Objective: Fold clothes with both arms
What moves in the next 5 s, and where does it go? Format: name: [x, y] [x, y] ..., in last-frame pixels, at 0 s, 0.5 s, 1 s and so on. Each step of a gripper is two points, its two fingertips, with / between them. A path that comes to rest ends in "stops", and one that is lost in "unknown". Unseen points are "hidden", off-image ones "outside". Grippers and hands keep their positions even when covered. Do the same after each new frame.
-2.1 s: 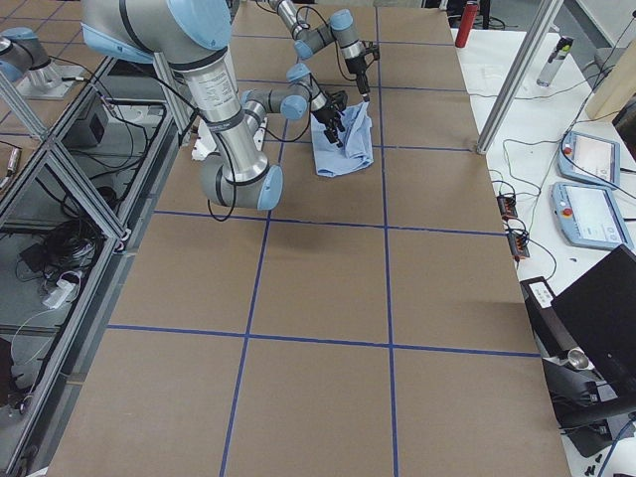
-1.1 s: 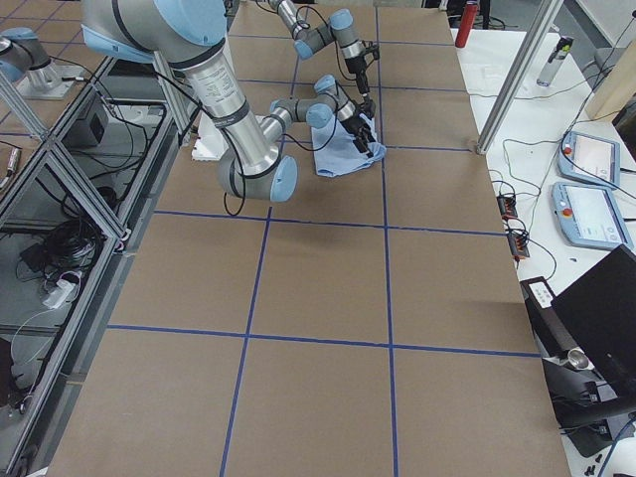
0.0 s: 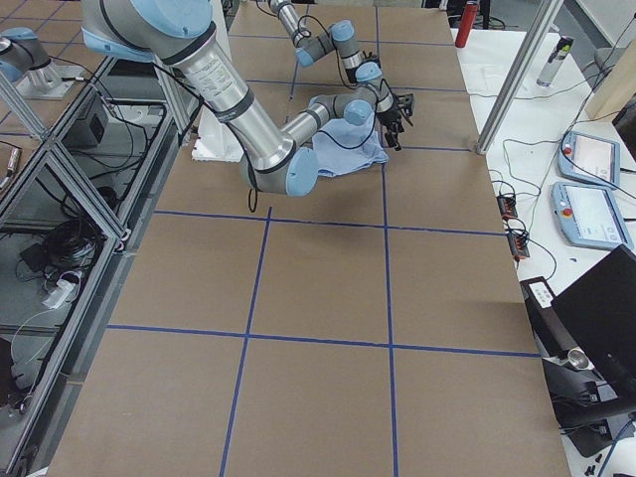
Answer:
robot's left gripper: [366, 103]/[368, 111] [368, 112]/[371, 116] [368, 114]/[371, 118] [372, 114]/[372, 115] [379, 111]/[379, 111] [382, 103]/[383, 108] [381, 97]/[383, 106] [381, 97]/[383, 105] [379, 95]/[380, 103] [368, 62]/[365, 71] [373, 9]/[365, 21]
robot's right gripper: [402, 133]/[399, 150] [400, 136]/[397, 153] [400, 136]/[397, 153] [399, 137]/[397, 153] [399, 138]/[396, 155] [391, 136]/[389, 153] [380, 145]/[379, 160] [390, 161]/[391, 175] [393, 160]/[395, 175] [383, 163]/[387, 181] [370, 216]/[380, 240]

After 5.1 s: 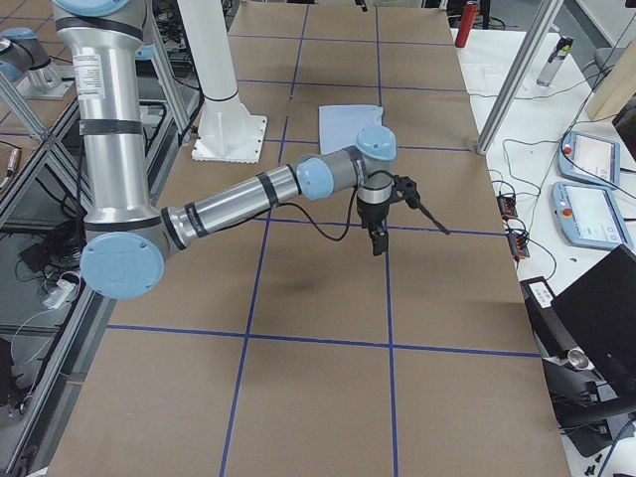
robot's left gripper: outside/[365, 11] outside outside/[348, 7] outside/[349, 7] outside/[350, 7] outside/[341, 5] stops
robot's right gripper: [364, 231]/[375, 257] [329, 275]/[337, 306] [315, 285]/[319, 318] [305, 293]/[307, 327] [303, 294]/[305, 328] [303, 295]/[305, 328] stops

